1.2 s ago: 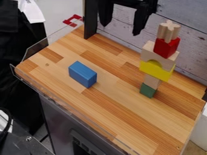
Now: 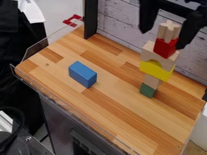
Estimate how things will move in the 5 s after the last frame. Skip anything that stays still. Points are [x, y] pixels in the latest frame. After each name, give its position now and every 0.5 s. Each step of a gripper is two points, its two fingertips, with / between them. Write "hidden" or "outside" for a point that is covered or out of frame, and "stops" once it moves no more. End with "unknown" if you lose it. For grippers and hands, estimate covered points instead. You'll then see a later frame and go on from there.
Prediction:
wooden star block: [169, 31] [168, 31] [168, 31] [168, 32] [168, 32] [162, 24] [156, 16] [129, 21] [100, 34] [92, 47] [89, 53]
black robot gripper: [143, 33]/[179, 49] [147, 26]/[181, 39] [144, 21]/[178, 32] [146, 30]/[178, 41] [149, 33]/[177, 42] [145, 26]/[169, 34] [142, 20]/[162, 25] [117, 24]/[135, 28] [91, 36]/[106, 40] [83, 50]/[97, 52] [81, 56]/[93, 59]

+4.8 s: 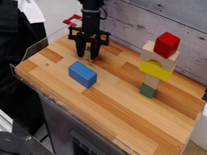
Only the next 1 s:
wooden star block: [88, 54] [91, 52] [92, 51]
black robot gripper: [80, 57]/[93, 59] [81, 54]/[95, 57] [80, 37]/[102, 42]

